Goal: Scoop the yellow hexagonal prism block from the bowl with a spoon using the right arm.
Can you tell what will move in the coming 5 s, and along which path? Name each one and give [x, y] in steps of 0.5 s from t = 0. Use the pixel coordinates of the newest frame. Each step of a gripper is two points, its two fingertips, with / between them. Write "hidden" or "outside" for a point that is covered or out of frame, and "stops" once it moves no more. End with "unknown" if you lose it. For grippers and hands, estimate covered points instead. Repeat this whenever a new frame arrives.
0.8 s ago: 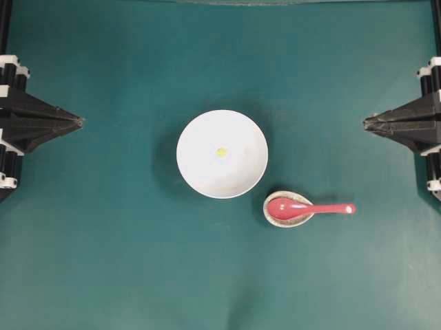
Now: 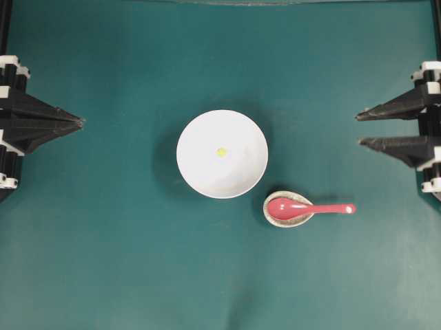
red soup spoon: [307, 208] [307, 208] [307, 208] [307, 208] [307, 208] [307, 208] [307, 208] [307, 208] [306, 207] [302, 191] [292, 170]
robot's right gripper: [367, 156]/[363, 107] [347, 177]/[342, 130] [340, 197]/[333, 154] [332, 216]/[326, 177] [328, 228]/[324, 190] [324, 227]/[322, 190] [323, 228]/[320, 191] [323, 226]/[321, 190] [322, 220]/[321, 197] [327, 211]/[325, 186] [314, 185]/[313, 160]

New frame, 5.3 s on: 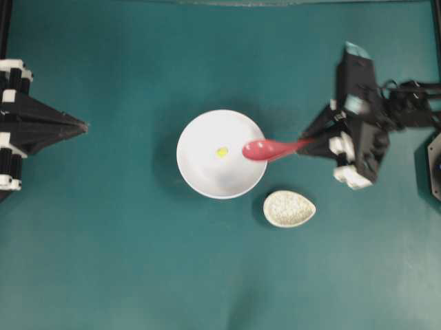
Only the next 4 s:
red soup spoon: [278, 148] [258, 149] [253, 148] [249, 153] [241, 151] [232, 147] [223, 143] [227, 131] [234, 125]
yellow hexagonal block: [221, 152] [221, 152] [221, 152] [221, 152] [215, 150] [207, 147] [200, 144] [201, 131] [209, 124]
robot's right gripper: [302, 158]/[303, 135] [278, 154]/[279, 132] [273, 148]/[276, 126] [264, 157]/[266, 136] [245, 154]/[247, 133] [228, 146]/[231, 124] [233, 148]/[236, 126] [242, 145]/[245, 121] [255, 138]/[258, 111]

